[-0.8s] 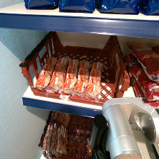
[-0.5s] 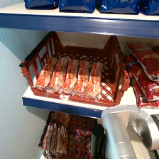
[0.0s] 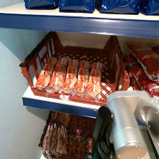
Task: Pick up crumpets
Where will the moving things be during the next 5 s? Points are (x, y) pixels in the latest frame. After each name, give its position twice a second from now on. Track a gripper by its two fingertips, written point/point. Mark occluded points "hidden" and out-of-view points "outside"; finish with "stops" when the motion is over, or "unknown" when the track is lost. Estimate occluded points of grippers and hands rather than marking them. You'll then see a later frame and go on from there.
black robot gripper: outside (90, 134)/(102, 138) (95, 117)/(107, 120) (100, 99)/(112, 102) (99, 87)/(111, 90) (95, 83)/(107, 86) (90, 83)/(102, 86) (88, 83)/(100, 85) (88, 82)/(98, 84) (89, 82)/(98, 84) (90, 81)/(99, 83)

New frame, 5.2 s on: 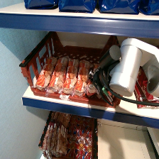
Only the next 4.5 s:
orange and clear crumpet pack: (95, 79) (93, 82) (90, 86) (83, 97) (80, 114) (81, 131) (84, 144) (88, 152) (91, 156) hidden
black robot gripper: (90, 80)/(99, 83) (88, 83)/(97, 85) (85, 88)/(94, 90) (78, 97)/(89, 100) (74, 111)/(86, 115) (75, 127)/(87, 130) (79, 139)/(90, 142) (82, 146)/(92, 149) (85, 151)/(95, 154) outside

